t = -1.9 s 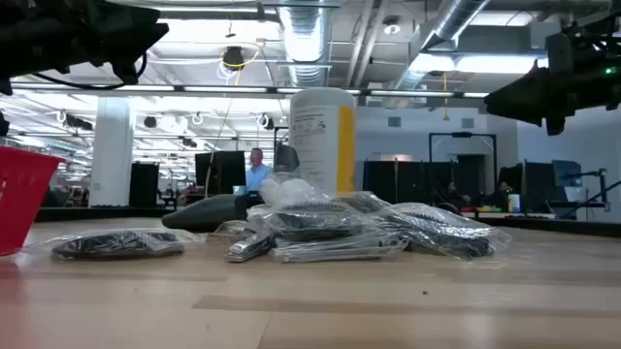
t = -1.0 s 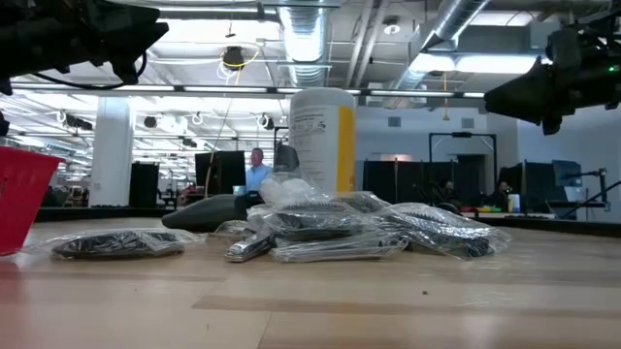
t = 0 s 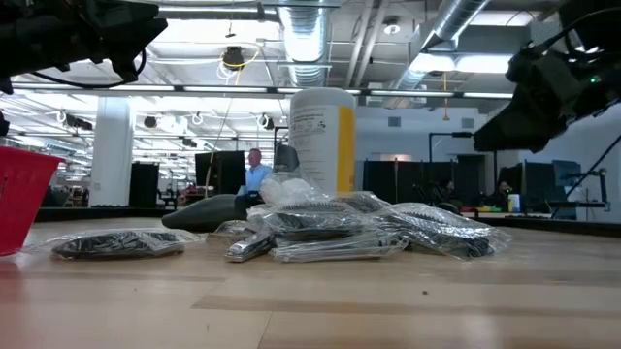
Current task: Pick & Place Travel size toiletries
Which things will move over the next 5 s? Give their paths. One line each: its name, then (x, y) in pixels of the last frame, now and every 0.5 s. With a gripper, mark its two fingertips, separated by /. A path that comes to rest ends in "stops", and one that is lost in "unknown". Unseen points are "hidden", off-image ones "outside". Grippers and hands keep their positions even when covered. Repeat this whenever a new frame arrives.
clear bag of cotton balls: (390, 217) (390, 217) (390, 217) (390, 217) (390, 217) (390, 217) (389, 216) (387, 209) (386, 187) (373, 142) (339, 101)
plastic-wrapped black hairbrush: (440, 232) (440, 232) (440, 232) (441, 232) (444, 233) (447, 234) (455, 235) (464, 238) stops
robot's left gripper: (169, 23)/(163, 12) (169, 22)/(163, 11) (168, 20)/(162, 9) (168, 20)/(162, 9) (168, 20)/(162, 9) (168, 20)/(162, 9) (168, 20)/(162, 9) (168, 20)/(162, 9) (168, 19)/(162, 8) (177, 36)/(171, 23) (211, 42)/(206, 29)
robot's right gripper: (470, 141)/(470, 149) (458, 183)/(465, 189) (444, 211)/(450, 217) (437, 226)/(442, 232) (439, 222)/(440, 230) (449, 233)/(449, 237) (442, 230)/(442, 230) (420, 205)/(420, 205) (416, 149)/(416, 149) (407, 113)/(407, 113) (371, 71)/(371, 71)

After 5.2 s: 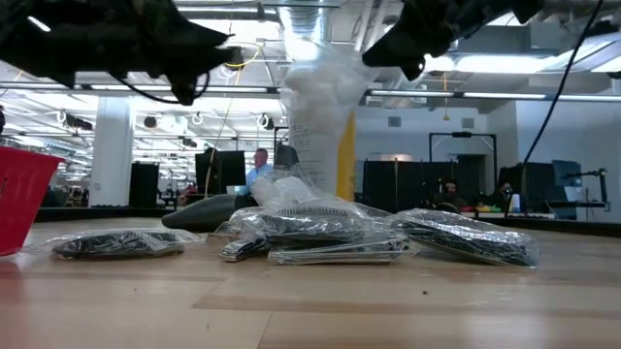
clear bag of cotton balls: (323, 89) (322, 75) (321, 72) (323, 72) (317, 72) (287, 67) (178, 33) (53, 15) (12, 6) hidden hidden
robot's left gripper: (236, 54)/(232, 42) (280, 63)/(276, 46) (300, 69)/(297, 47) (310, 72)/(310, 59) (309, 58)/(309, 58) (288, 43)/(288, 43) (194, 9)/(194, 9) outside outside outside outside
robot's right gripper: (361, 61)/(361, 61) (358, 51)/(358, 51) (358, 50)/(358, 50) (358, 50)/(358, 50) (358, 51)/(358, 51) (361, 49)/(359, 56) (363, 52)/(360, 62) stops

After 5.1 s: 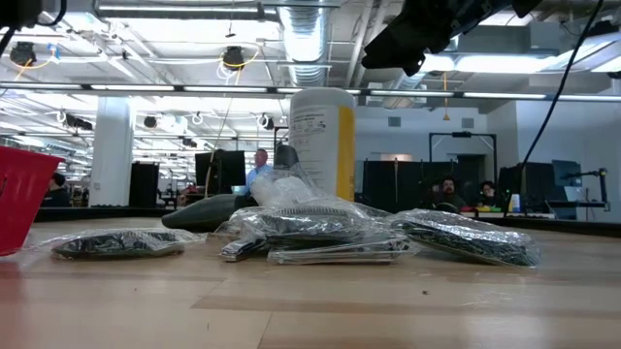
robot's left gripper: outside outside outside outside outside (72, 110)/(64, 98) (168, 144)/(161, 143) (196, 173)/(191, 180) (205, 189)/(196, 196) (206, 206)/(194, 211) (197, 229)/(184, 235)

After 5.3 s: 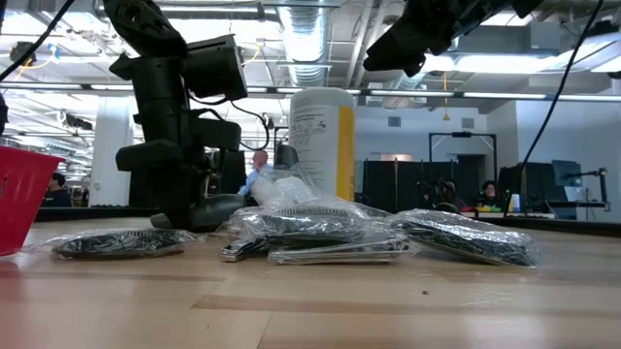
dark gray tapered trimmer: (204, 212) (206, 183) (243, 80) (289, 37) (327, 25) (337, 18) (345, 21) (347, 18) (348, 16) (350, 21) (351, 25)
robot's left gripper: (195, 229)/(186, 233) (201, 201)/(195, 202) (245, 103)/(241, 92) (295, 61)/(294, 45) (335, 52)/(338, 37) (347, 39)/(351, 24) (355, 41)/(360, 27) (357, 37)/(361, 22) (357, 30)/(361, 14) (360, 39)/(366, 25) (360, 43)/(366, 29)
robot's right gripper: (367, 56)/(363, 65) (366, 56)/(363, 65) (355, 38)/(352, 48) (346, 9)/(342, 28) (344, 0)/(340, 22) outside/(338, 12) outside/(338, 16) outside/(337, 16) outside/(336, 8) outside/(320, 15) outside/(325, 14)

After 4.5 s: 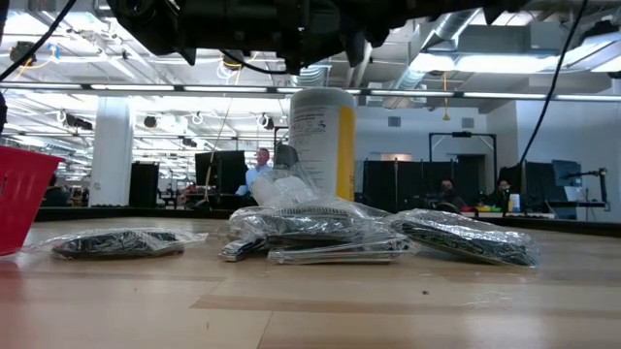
dark gray tapered trimmer: (350, 21) (351, 25) (351, 27) (358, 31) (386, 33) (454, 32) (540, 16) hidden hidden hidden hidden
robot's left gripper: (360, 39)/(366, 25) (360, 43)/(366, 29) (359, 45)/(366, 27) (348, 51)/(356, 32) (320, 45)/(321, 23) (317, 34)/(315, 8) (316, 25)/outside (313, 13)/outside (310, 1)/outside stops
robot's right gripper: outside/(320, 15) outside/(325, 14) (327, 0)/(326, 17) (336, 6)/(333, 24) (357, 7)/(352, 29) (414, 8)/(402, 40) outside/(517, 49) outside outside outside outside

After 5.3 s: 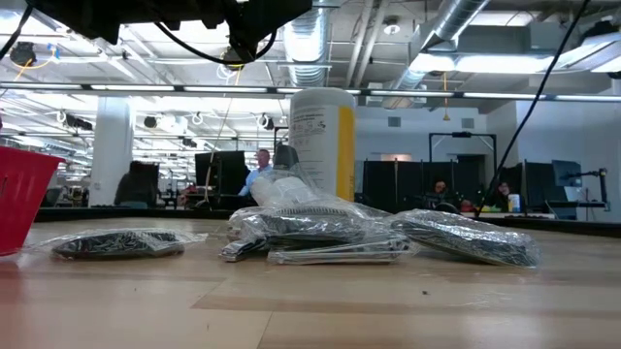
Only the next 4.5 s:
plastic-wrapped black hairbrush: (466, 238) (466, 238) (466, 238) (466, 238) (466, 238) (466, 238) (466, 238) (466, 238) (466, 238) (480, 238)
robot's right gripper: outside outside outside outside outside outside/(595, 133) (483, 122)/(478, 145) (429, 193)/(430, 199) (420, 202)/(421, 207) (417, 220)/(418, 224)

